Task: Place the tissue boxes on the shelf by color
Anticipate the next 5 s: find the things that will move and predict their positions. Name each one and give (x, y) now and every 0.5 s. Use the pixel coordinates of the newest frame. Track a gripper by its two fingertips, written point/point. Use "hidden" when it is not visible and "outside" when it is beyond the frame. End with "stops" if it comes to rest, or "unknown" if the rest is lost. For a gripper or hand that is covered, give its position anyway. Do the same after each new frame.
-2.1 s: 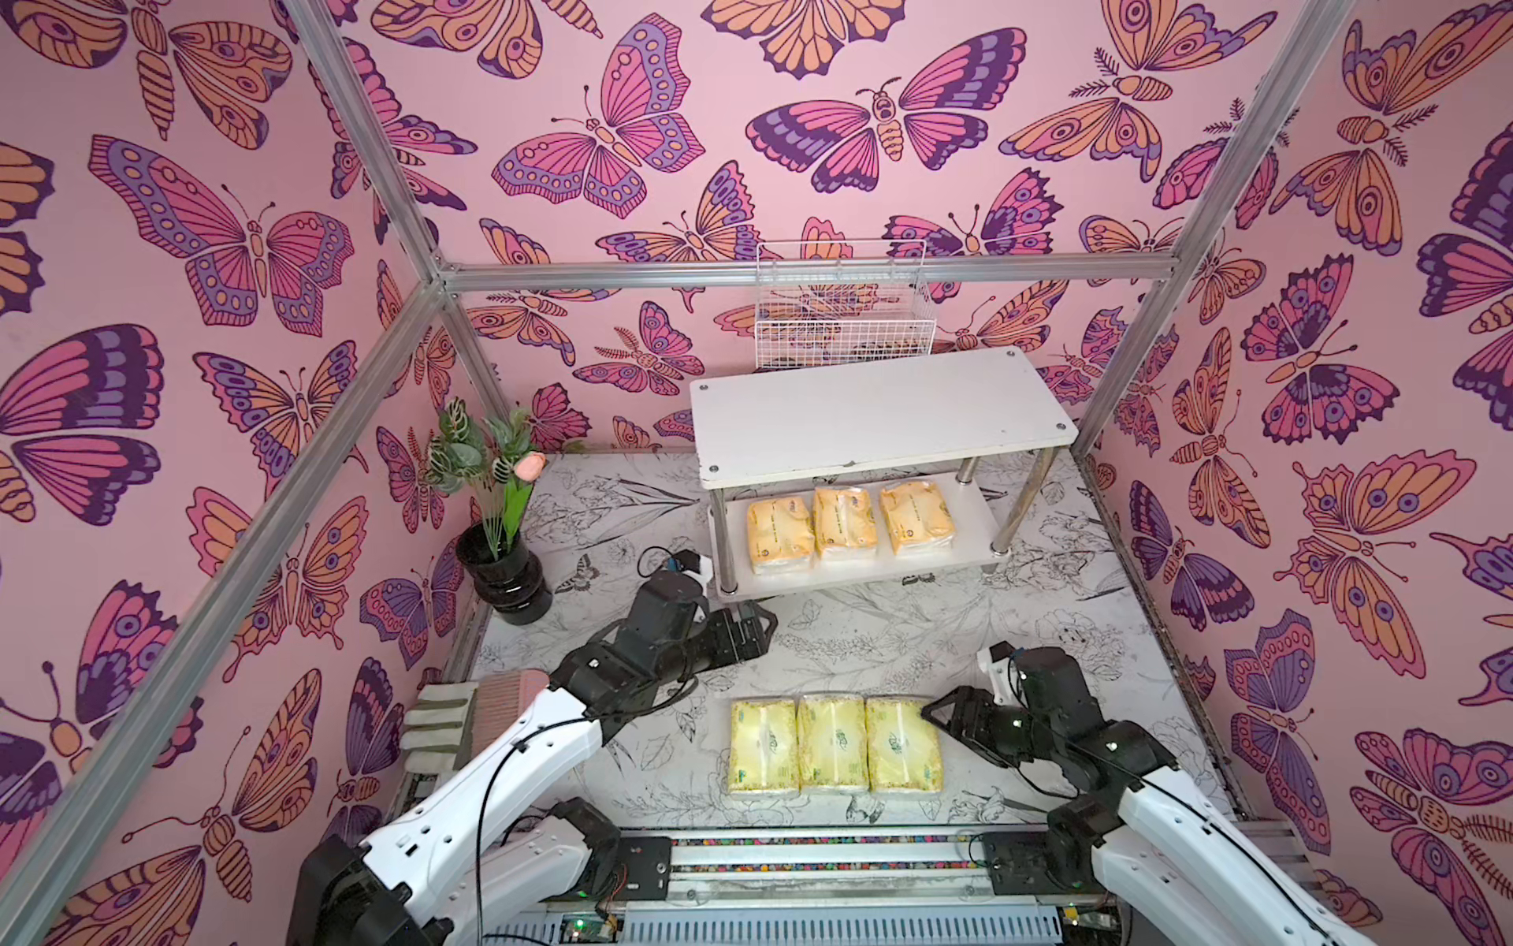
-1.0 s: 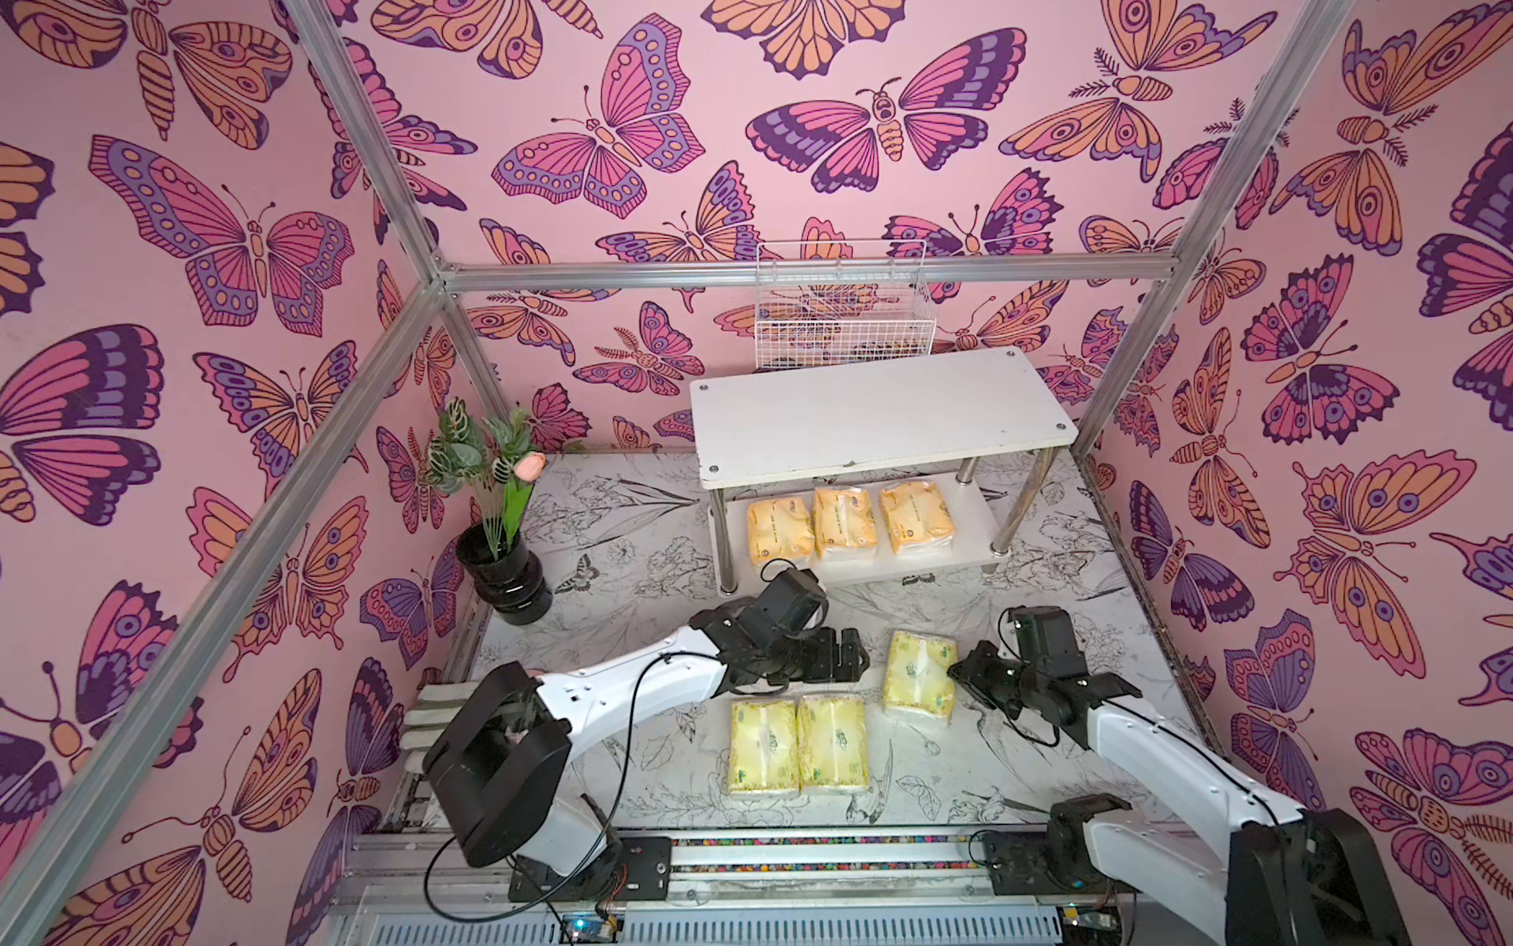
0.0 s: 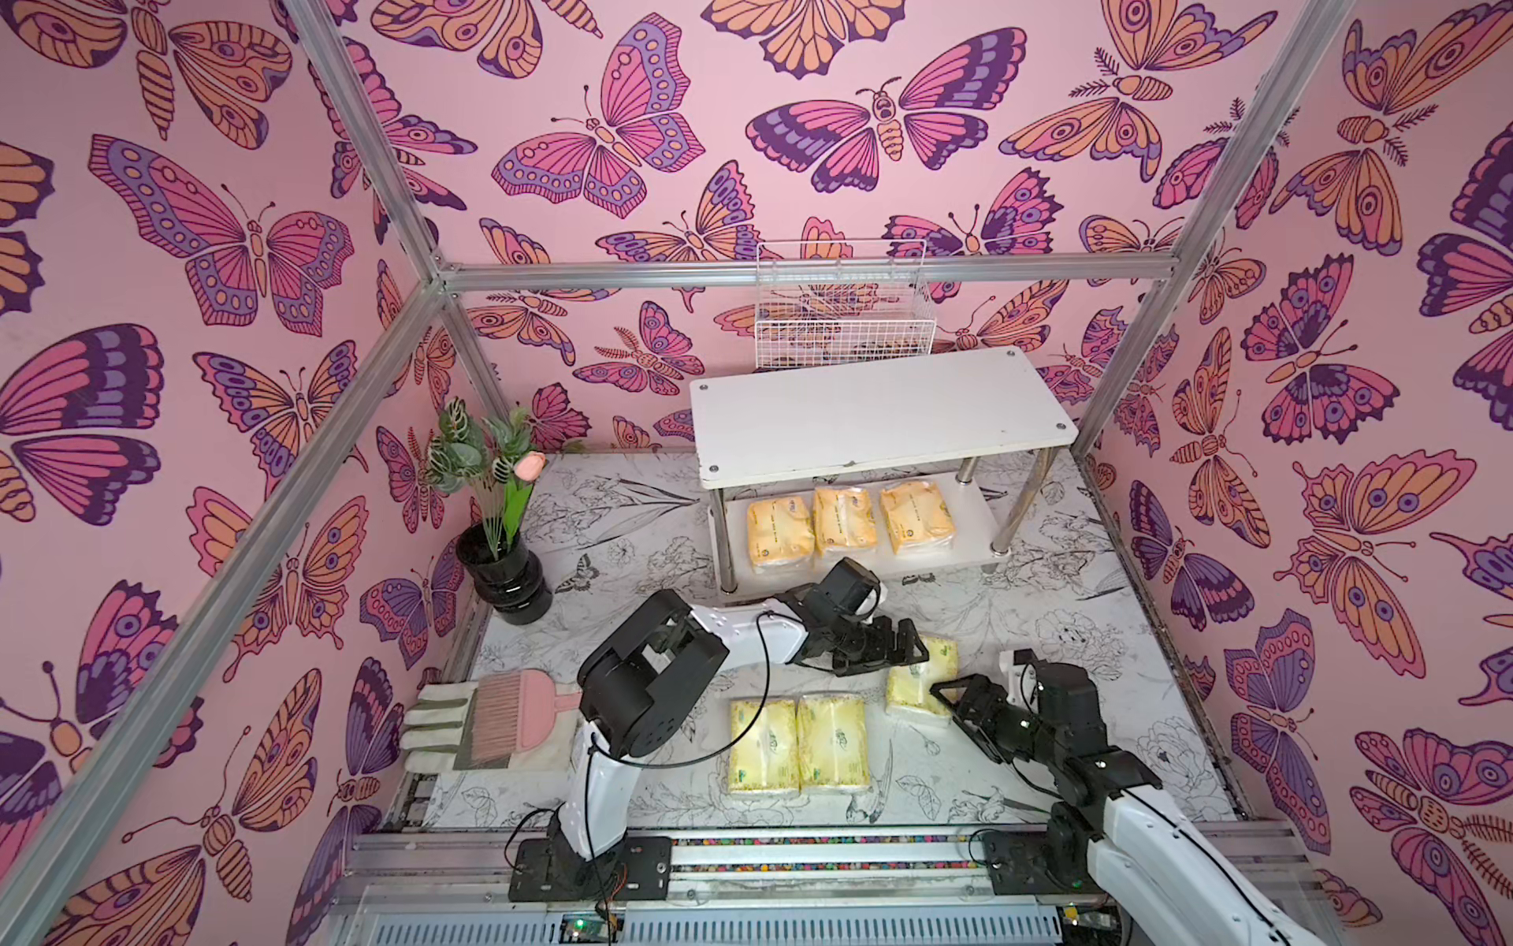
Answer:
yellow tissue pack: (922, 676) (922, 678) (928, 662) (927, 623) (888, 492) (816, 413) (775, 412) stops
robot's left gripper: (882, 669)/(931, 660) (897, 673)/(944, 662) (898, 674)/(945, 662) (838, 584)/(895, 584) (661, 495)/(724, 476) (624, 480)/(681, 451) (628, 481)/(684, 452) (633, 489)/(688, 460) (638, 508)/(691, 479) stops
robot's right gripper: (932, 690)/(955, 719) (926, 683)/(942, 709) (934, 679)/(937, 684) (940, 649)/(942, 654) (929, 509)/(930, 513) (821, 419)/(824, 424) (784, 414)/(798, 433) (798, 407)/(824, 427) (808, 416)/(835, 432) (772, 449)/(800, 461) (765, 444)/(794, 456)

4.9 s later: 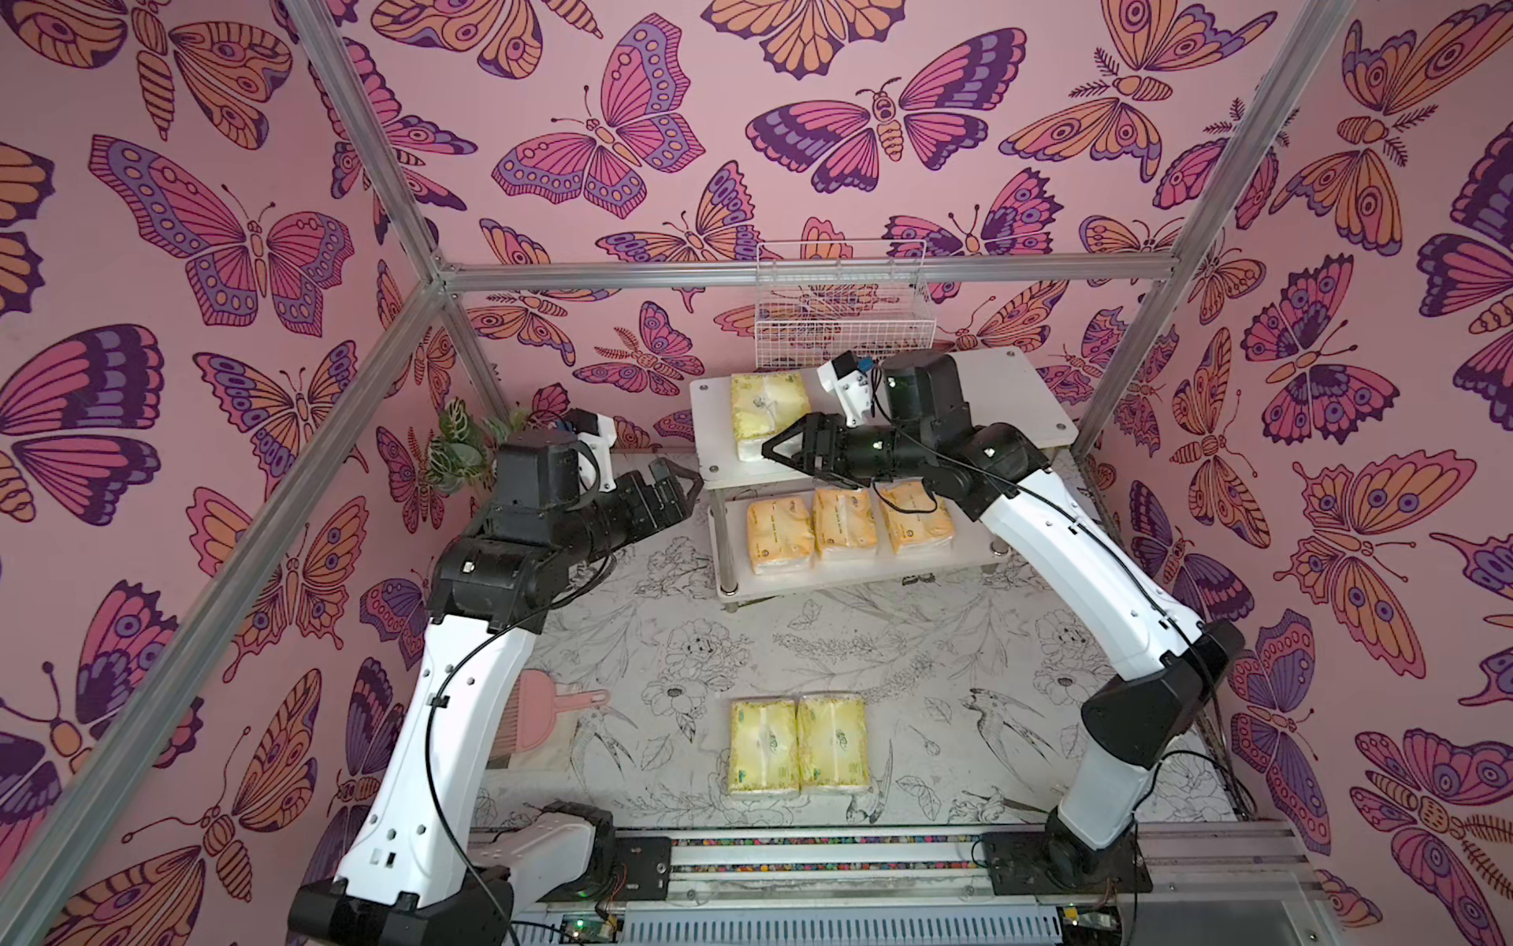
yellow tissue pack: (832, 740) (832, 740) (832, 740) (832, 740) (832, 740) (838, 730) (859, 693) (865, 691) stops
robot's left gripper: (648, 507)/(702, 480) (649, 508)/(703, 481) (714, 602)/(771, 592) (756, 675)/(817, 675) (772, 673)/(832, 671) (775, 672)/(835, 669) (788, 678)/(846, 676) (817, 670)/(872, 667) (838, 672)/(888, 662) (848, 677)/(893, 662) (858, 679)/(901, 663)
robot's right gripper: (763, 448)/(791, 460) (773, 436)/(801, 449) (849, 556)/(875, 561) (872, 699)/(902, 708) (851, 712)/(869, 717) (858, 719)/(859, 719) (891, 671)/(892, 671) (896, 686)/(926, 699) (893, 710)/(918, 730) (879, 694)/(898, 717) (886, 704)/(890, 708)

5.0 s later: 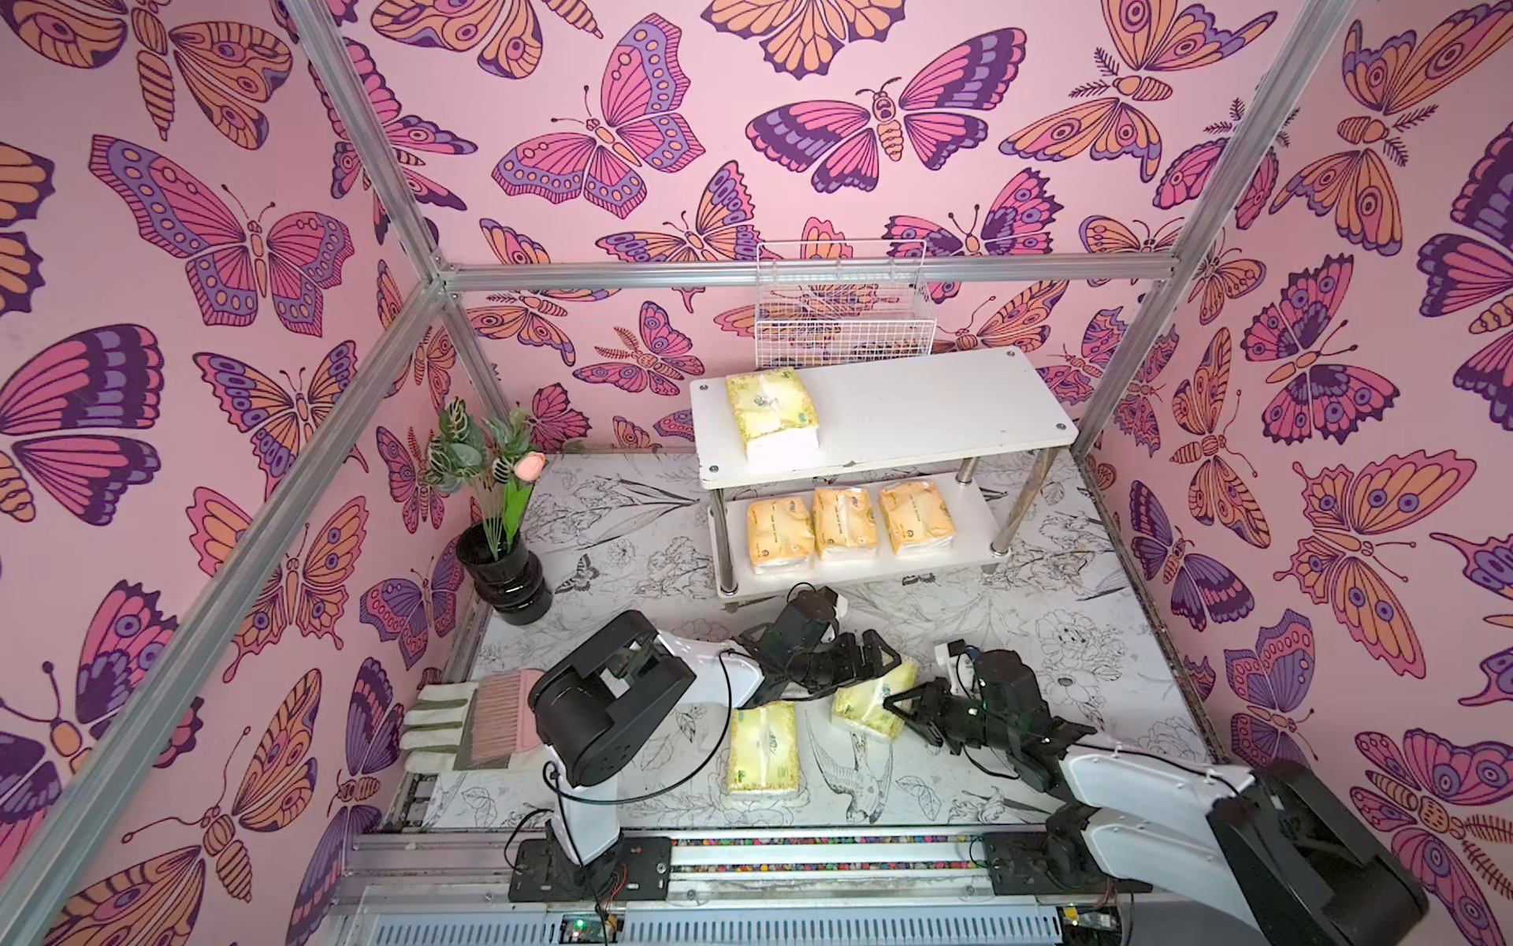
yellow tissue pack: (875, 695) (892, 656) (909, 519) (892, 423) (877, 407) stops
robot's left gripper: (858, 679)/(901, 663) (828, 589)/(883, 583) (697, 505)/(764, 500) (679, 508)/(747, 501) (682, 513)/(749, 507) (685, 521)/(751, 514) (686, 529)/(752, 522) (687, 535)/(752, 527) (687, 539)/(751, 531) (673, 582)/(736, 573) (684, 683)/(744, 672)
robot's right gripper: (885, 704)/(890, 710) (906, 671)/(909, 674) (922, 537)/(926, 539) (908, 416)/(911, 420) (896, 397)/(912, 419) (907, 385)/(925, 408) (895, 362)/(907, 388) (889, 347)/(900, 374) (878, 347)/(888, 375) (917, 337)/(930, 364) (879, 578)/(904, 587)

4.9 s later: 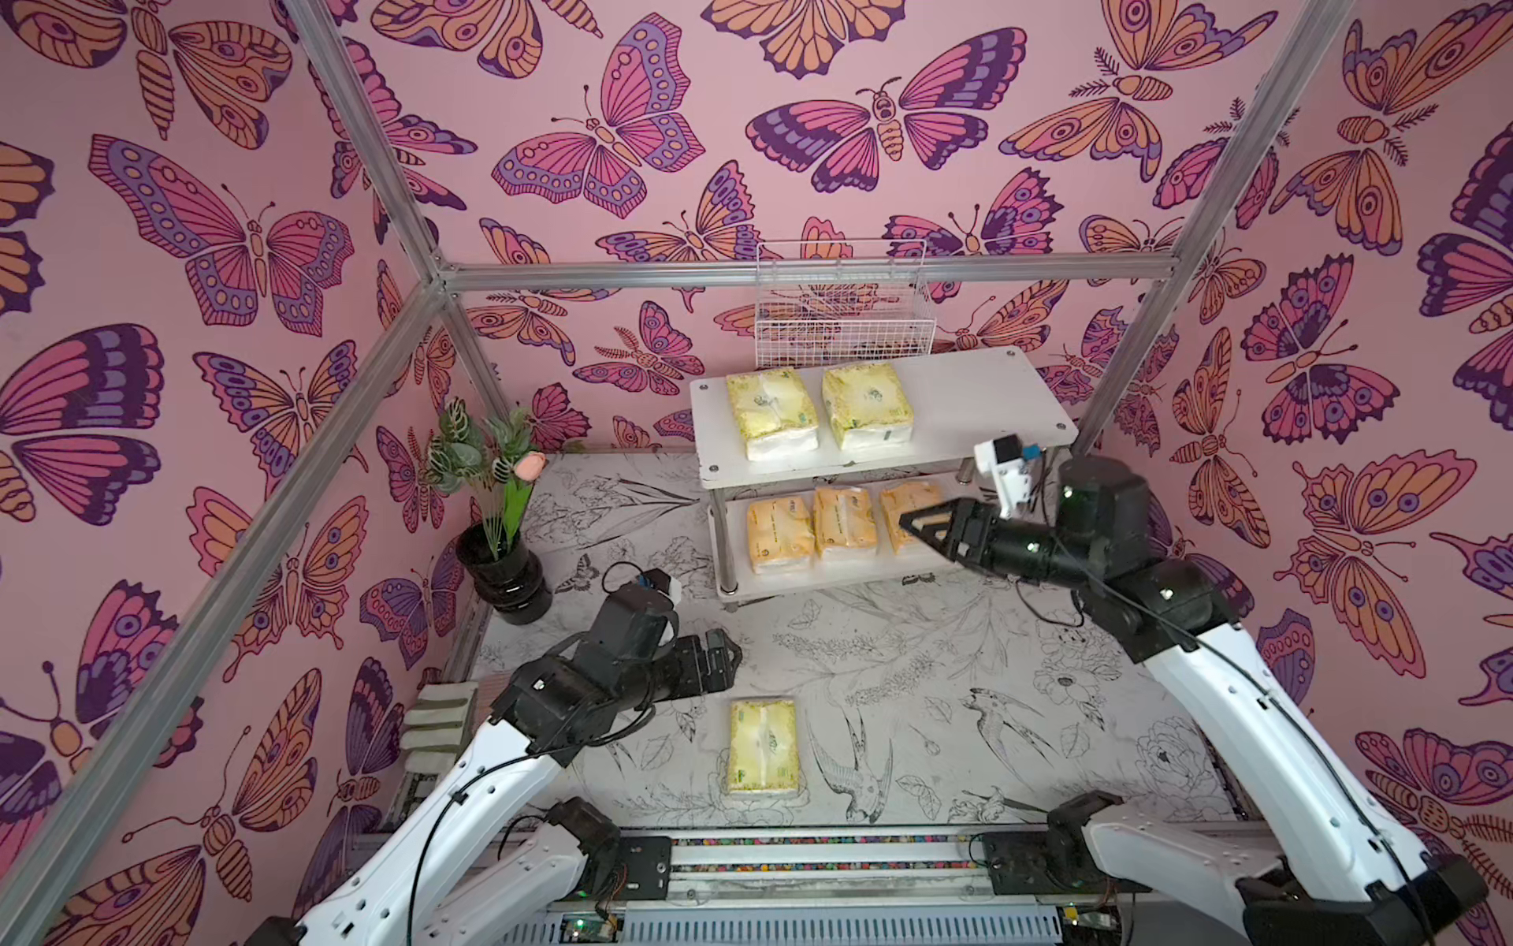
yellow tissue pack: (761, 745) (761, 745) (771, 744) (790, 744) (800, 745) (839, 686) (930, 560) (998, 436) (996, 402) (986, 392) (987, 386)
robot's left gripper: (679, 665)/(740, 652) (693, 734)/(751, 719) (735, 751)/(785, 733) (768, 736)/(811, 714) (776, 737)/(818, 714) (768, 665)/(816, 646) (707, 550)/(768, 536) stops
robot's right gripper: (902, 517)/(924, 529) (846, 735)/(878, 732) (836, 736)/(867, 735) (816, 736)/(842, 741) (814, 738)/(822, 742) (853, 685)/(855, 686) (959, 559)/(960, 560) (1036, 423)/(1037, 424) (1027, 392)/(1029, 394) (1018, 370)/(1031, 396) (1014, 355)/(1027, 384)

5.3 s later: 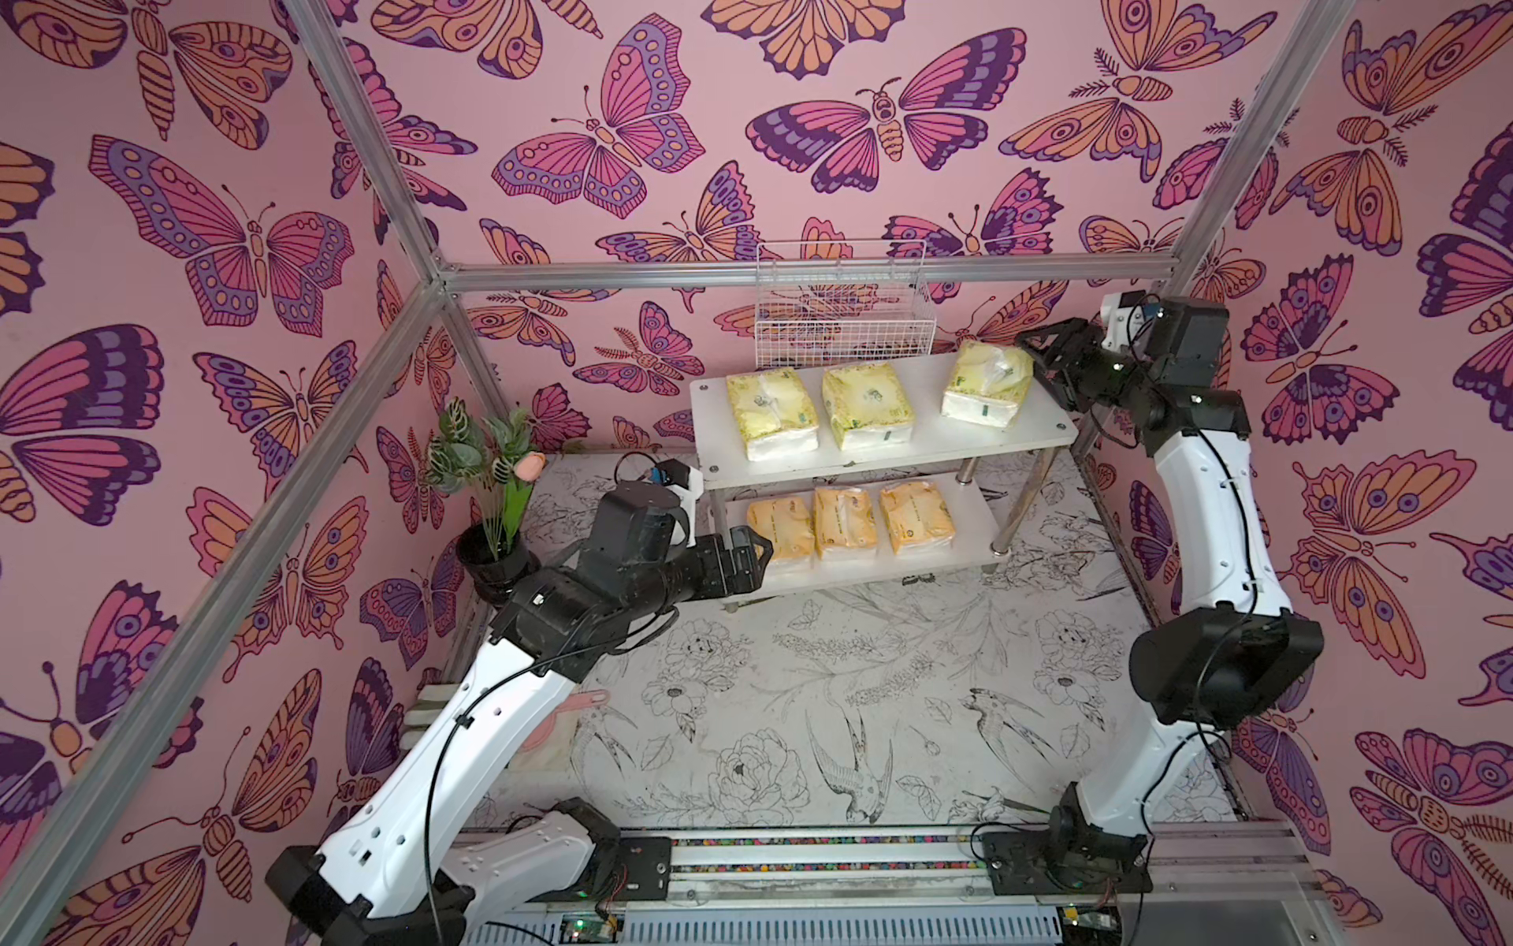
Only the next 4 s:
robot's left gripper: (709, 557)/(771, 548) (713, 562)/(775, 552) (713, 565)/(775, 556) (714, 568)/(776, 558) (709, 562)/(771, 552) (607, 510)/(682, 498) (554, 571)/(625, 559) (575, 605)/(637, 597) (586, 582)/(644, 578)
robot's right gripper: (1018, 335)/(1031, 364) (997, 326)/(1008, 354) (974, 329)/(985, 355) (983, 345)/(994, 372) (995, 342)/(1012, 376) (1104, 378)/(1152, 420) (1088, 573)/(1153, 611) (1028, 593)/(1089, 614) (1013, 564)/(1073, 579)

